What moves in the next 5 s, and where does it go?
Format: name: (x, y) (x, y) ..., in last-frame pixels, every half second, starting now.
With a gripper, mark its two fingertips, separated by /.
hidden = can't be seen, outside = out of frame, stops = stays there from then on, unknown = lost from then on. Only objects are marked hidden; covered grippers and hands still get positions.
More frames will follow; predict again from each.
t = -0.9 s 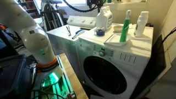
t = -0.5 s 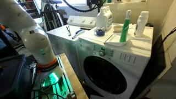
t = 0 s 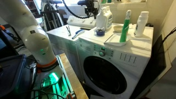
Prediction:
small black and white object: (101, 30) (101, 30) (101, 30) (101, 30) (101, 30) (100, 30) (101, 30) (102, 25) (108, 20) (113, 20) (116, 23)
gripper: (95, 19)/(89, 18) (96, 27)/(90, 26) (98, 27)/(92, 26) (102, 29)/(97, 28) (103, 30)/(99, 30) (101, 33)/(99, 32) (100, 32)/(99, 32) (102, 23)/(102, 23) (106, 19)/(106, 19) (113, 20)/(113, 20) (116, 25)/(116, 25)

